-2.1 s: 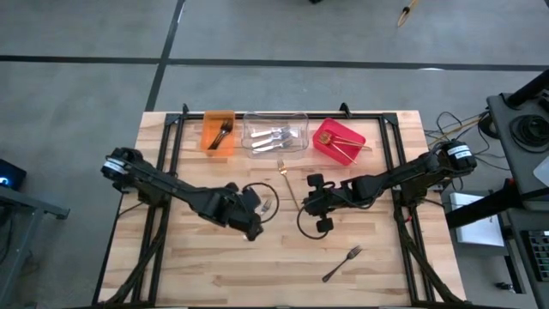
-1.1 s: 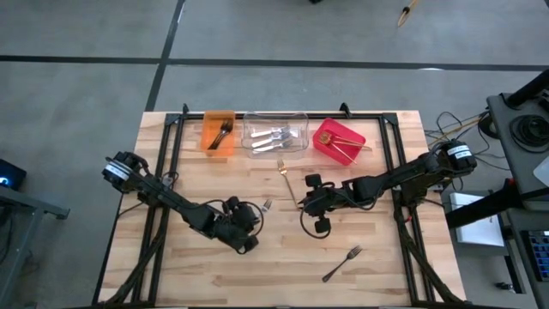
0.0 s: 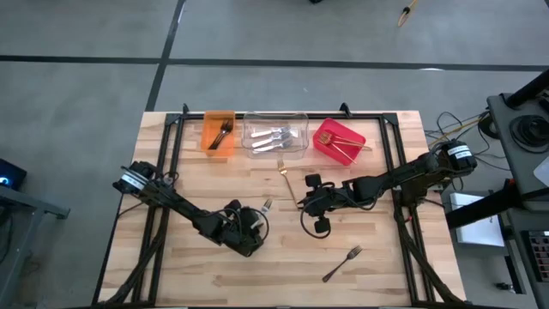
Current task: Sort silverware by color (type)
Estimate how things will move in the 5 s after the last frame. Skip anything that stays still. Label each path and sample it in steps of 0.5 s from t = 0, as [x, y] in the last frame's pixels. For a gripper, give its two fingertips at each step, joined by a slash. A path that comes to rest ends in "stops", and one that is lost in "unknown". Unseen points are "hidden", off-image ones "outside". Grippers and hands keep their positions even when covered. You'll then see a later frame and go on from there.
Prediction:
silver fork: [258, 218] [260, 220] [261, 223] [264, 224] [264, 224] [264, 224] [264, 224] [264, 224] [265, 224] [262, 219] [259, 204]
robot's left gripper: [257, 216]/[262, 223] [258, 218]/[259, 219] [265, 215]/[266, 216] [264, 198]/[264, 198] [261, 210]/[261, 210] [263, 219]/[264, 223] [263, 219]/[265, 225] [268, 224]/[270, 231] [265, 226]/[265, 227] [262, 223]/[262, 223] [258, 206]/[258, 207]
robot's right gripper: [298, 207]/[297, 205] [298, 207]/[297, 205] [299, 206]/[299, 203] [298, 191]/[297, 188] [289, 174]/[289, 171] [292, 174]/[292, 171] stops

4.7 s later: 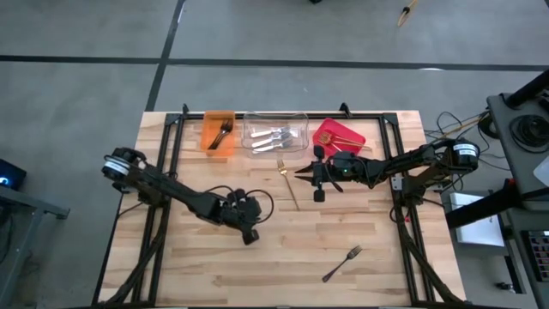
silver fork: [260, 215] [259, 197] [264, 159] [269, 137] [272, 133] [269, 134] stops
robot's left gripper: [259, 217]/[260, 218] [259, 194]/[259, 195] [265, 151]/[265, 152] [274, 125]/[274, 126] [277, 127]/[277, 128] [275, 125]/[275, 126] [272, 128]/[272, 129] [271, 130]/[270, 131] [271, 129]/[270, 132] [273, 130]/[273, 137] [273, 141]/[274, 146]

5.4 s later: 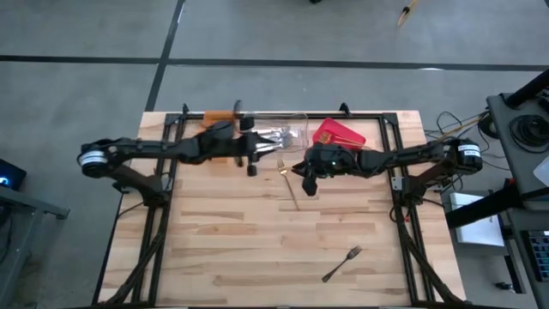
gold fork: [288, 183] [288, 183] [288, 183] [288, 183] [288, 183] [288, 183] [290, 183] [297, 183] [312, 178] [330, 164] [340, 146]
robot's left gripper: [276, 143]/[276, 149] [257, 136]/[259, 143] [238, 128]/[241, 134] stops
robot's right gripper: [291, 170]/[292, 168] [290, 169]/[291, 168] [288, 174]/[290, 173] [290, 182]/[292, 180] [286, 183]/[291, 178] [283, 184]/[290, 179] [288, 184]/[290, 182] [290, 186]/[290, 186] [309, 182]/[309, 181] [330, 166]/[330, 166] [337, 150]/[337, 150]

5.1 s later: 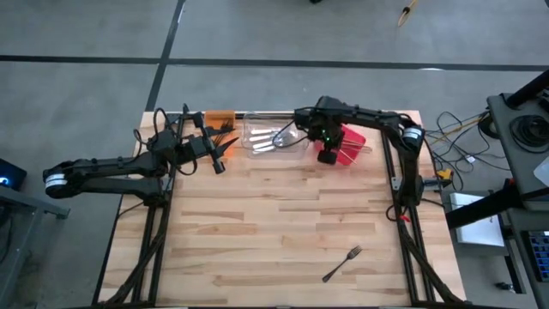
robot's left gripper: [236, 130]/[239, 136] [237, 130]/[239, 137] [237, 130]/[239, 137] [237, 130]/[239, 137] [237, 130]/[239, 137] [237, 130]/[239, 137] [237, 130]/[239, 137] [237, 130]/[239, 137] [239, 135]/[241, 141] [245, 162]/[246, 168] [262, 201]/[263, 206]
robot's right gripper: [338, 148]/[338, 148] [348, 137]/[348, 137] [347, 134]/[347, 134] [344, 133]/[344, 133] [345, 138]/[345, 138] [344, 138]/[344, 138] [344, 138]/[345, 136] [335, 130]/[337, 128] [329, 160]/[330, 157] [331, 197]/[331, 194] [333, 204]/[333, 202]

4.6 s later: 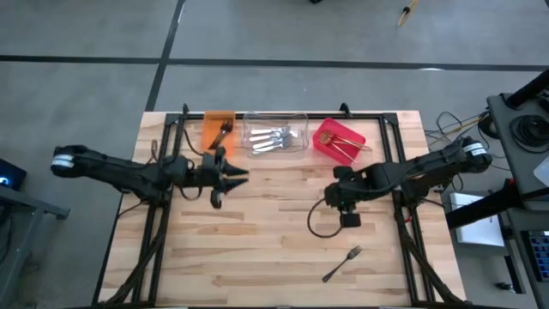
black fork: [342, 264] [342, 264] [342, 264] [342, 264] [342, 264] [342, 264] [342, 264] [342, 264] [342, 264] [341, 263] [336, 251]
robot's left gripper: [249, 172]/[248, 177] [270, 215]/[270, 221] [306, 246]/[307, 252] [321, 246]/[323, 251] [326, 248]/[328, 253] [333, 248]/[335, 252] [338, 256]/[342, 265] [340, 255]/[344, 266] [343, 257]/[347, 268] [342, 253]/[345, 263] [336, 241]/[340, 249]
robot's right gripper: [334, 203]/[334, 199] [333, 205]/[333, 203] [342, 213]/[342, 211] stops

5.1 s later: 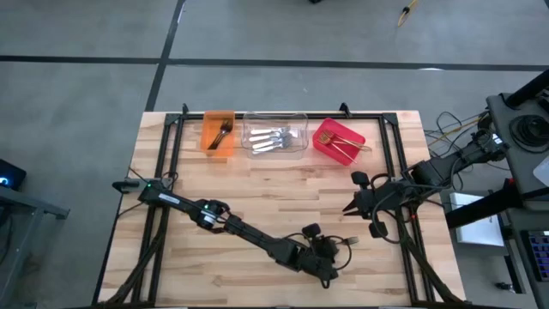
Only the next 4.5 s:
black fork: [335, 249] [332, 246] [324, 243] [307, 228] [291, 206] [266, 177] [233, 153] [221, 136] stops
robot's left gripper: [336, 241]/[339, 248] [335, 242]/[335, 243] [329, 239]/[329, 239] [317, 228]/[317, 228] [291, 202]/[291, 202] [269, 169]/[269, 169] [233, 151]/[233, 151] [222, 133]/[222, 133] [212, 126]/[212, 126] [215, 129]/[215, 129]
robot's right gripper: [345, 215]/[344, 213] [345, 215]/[344, 213] [345, 215]/[344, 213] [344, 214]/[343, 212] [338, 213]/[337, 211] [333, 213]/[332, 211] [322, 186]/[322, 184] [307, 155]/[307, 153] stops

